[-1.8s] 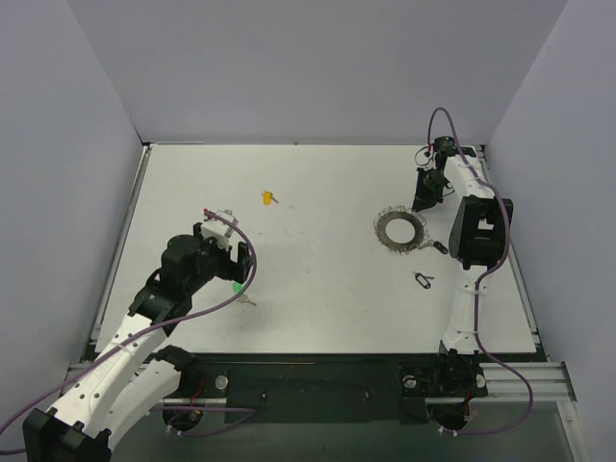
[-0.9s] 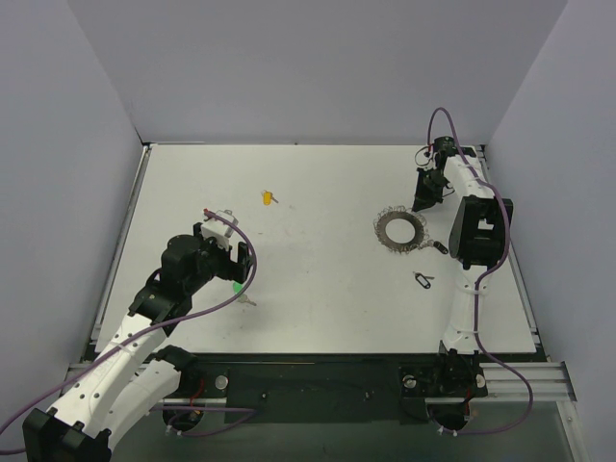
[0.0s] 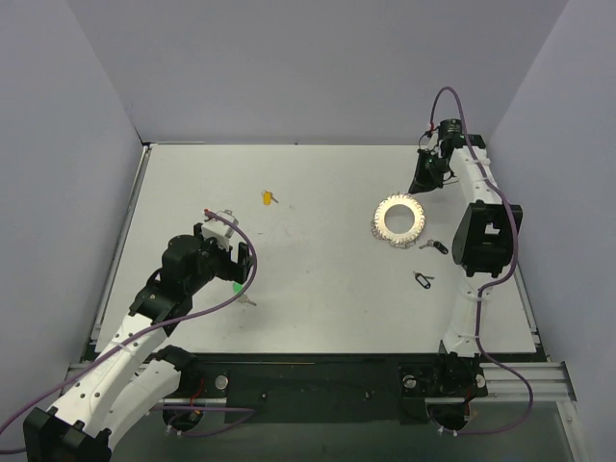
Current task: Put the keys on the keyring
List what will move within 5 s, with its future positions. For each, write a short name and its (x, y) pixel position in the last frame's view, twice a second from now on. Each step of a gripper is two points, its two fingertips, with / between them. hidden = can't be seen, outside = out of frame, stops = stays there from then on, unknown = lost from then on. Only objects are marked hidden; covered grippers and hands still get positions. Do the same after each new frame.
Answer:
metal disc with wire keyrings: (398, 219) (381, 207) (370, 210) (339, 216) (340, 223) (343, 234) (341, 233) (337, 240) (333, 239) (329, 243) (331, 246)
robot's left gripper: (227, 245)/(254, 258) (227, 244)/(254, 257) (229, 244)/(254, 259) (232, 242)/(257, 259) (240, 241)/(263, 260) (254, 236)/(274, 247) (260, 226)/(279, 236) (289, 215)/(301, 230) (309, 205)/(314, 217) (320, 214)/(323, 225) (323, 216)/(326, 228)
robot's right gripper: (409, 193)/(411, 194) (382, 183)/(384, 183) (368, 185)/(370, 184) (349, 197)/(351, 195) (344, 205)/(345, 204) (343, 210)/(344, 209) (343, 213)/(344, 211) (336, 217)/(337, 215) (334, 221)/(334, 219) stops

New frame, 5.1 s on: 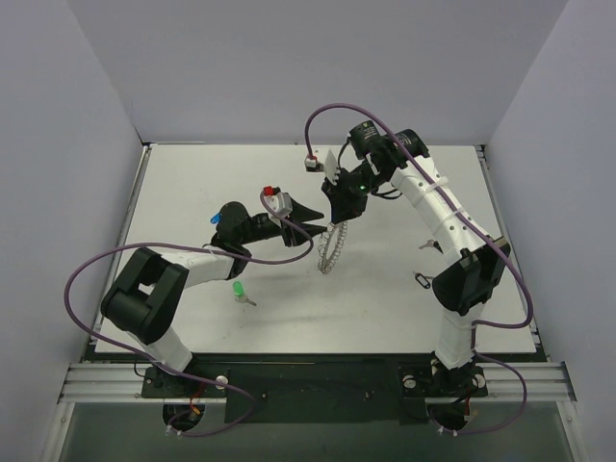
robot's left gripper: (323, 216)/(327, 228) (325, 220)/(327, 231) (324, 219)/(326, 229) (321, 215)/(323, 223) (320, 210)/(321, 216) (327, 220)/(328, 225) (328, 226)/(329, 231) stops

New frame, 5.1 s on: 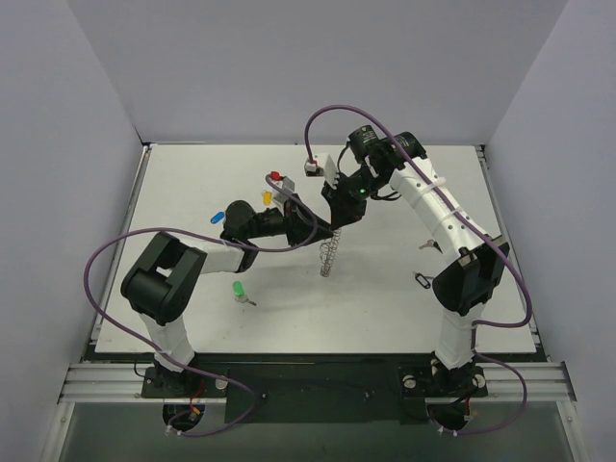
metal disc with wire keyrings: (330, 249) (332, 250) (329, 245) (324, 254) (324, 250) (320, 252) (314, 252) (309, 252) (301, 251) stops
robot's left gripper: (332, 228)/(333, 233) (333, 231)/(333, 231) (328, 228)/(328, 228) (323, 232)/(323, 232) (324, 234)/(324, 234) (319, 237)/(319, 237) (313, 232)/(313, 232) (305, 232)/(305, 232) (296, 233)/(296, 233) stops
robot's right gripper: (332, 228)/(333, 227) (333, 229)/(334, 227) (336, 224)/(339, 216) (346, 252)/(343, 234) (336, 243)/(334, 231) (338, 243)/(337, 232) (349, 239)/(350, 227) (355, 231)/(357, 219) (343, 240)/(344, 227) stops

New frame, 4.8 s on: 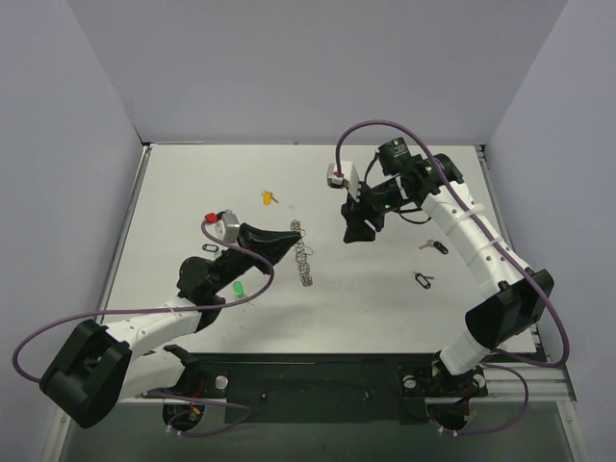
metal disc with wire keyrings: (301, 253) (306, 253) (310, 253) (311, 254) (313, 256) (318, 258) (324, 260) (330, 262) (325, 264) (329, 262) (335, 263)
robot's left gripper: (299, 234)/(299, 234) (303, 234)/(303, 234) (308, 233)/(308, 233) (309, 235)/(309, 235) (310, 236)/(310, 236) (309, 234)/(312, 238) (303, 228)/(310, 240) (319, 235)/(324, 247) (327, 234)/(330, 242) (330, 239)/(332, 244) (332, 242)/(332, 242)
robot's right gripper: (345, 240)/(346, 226) (327, 230)/(329, 216) (320, 237)/(319, 226) (315, 240)/(314, 232) (313, 239)/(313, 236) (316, 239)/(316, 237) (336, 242)/(336, 240) (334, 244)/(334, 242) stops

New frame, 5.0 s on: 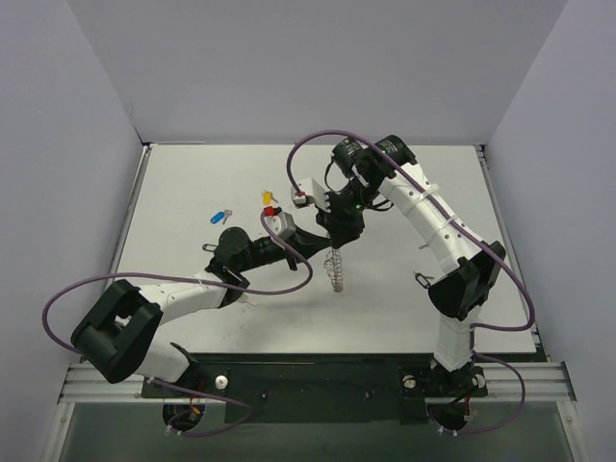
metal disc with wire keyrings: (335, 263) (318, 262) (317, 259) (317, 260) (318, 261) (320, 263) (328, 266) (336, 269) (339, 269) (339, 269) (330, 270)
robot's left gripper: (331, 242)/(331, 242) (318, 242)/(318, 242) (319, 238)/(319, 238) (318, 238)/(318, 238) (318, 238)/(318, 238) (318, 244)/(318, 245) (306, 243)/(310, 252) (318, 249)/(323, 260) (333, 244)/(337, 254) (341, 251)/(341, 253) (330, 257)/(330, 257)
robot's right gripper: (335, 247)/(334, 242) (343, 253)/(338, 235) (326, 243)/(324, 232) (321, 244)/(320, 239) (322, 246)/(321, 244) (324, 252)/(324, 250) (343, 261)/(343, 259) (348, 256)/(348, 254) (346, 257)/(346, 255) (345, 258)/(345, 256) (355, 252)/(352, 236)

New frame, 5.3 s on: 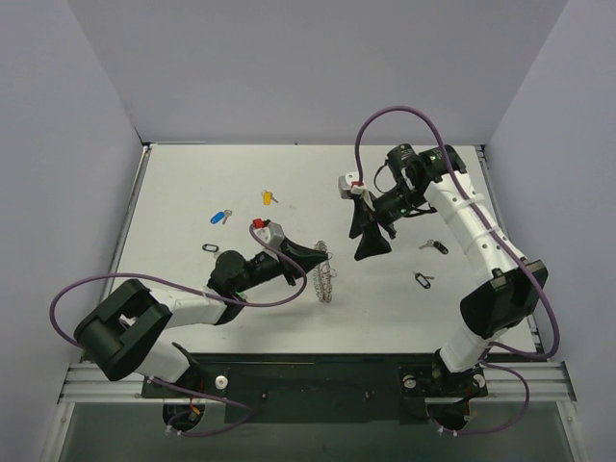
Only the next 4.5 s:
robot's left gripper: (327, 254)/(327, 254) (328, 250)/(328, 250) (328, 250)/(328, 250) (317, 240)/(323, 252) (321, 240)/(328, 256) (327, 240)/(332, 250) (334, 246)/(334, 246) (330, 246)/(330, 246) (318, 248)/(318, 248) (313, 253)/(313, 253)
robot's right gripper: (355, 257)/(350, 238) (337, 256)/(333, 245) (330, 254)/(330, 251) (336, 249)/(335, 247) (335, 247)/(334, 245) (334, 247)/(334, 245) (336, 248)/(335, 246) (337, 252)/(333, 238) (354, 251)/(350, 236) (361, 256)/(358, 242)

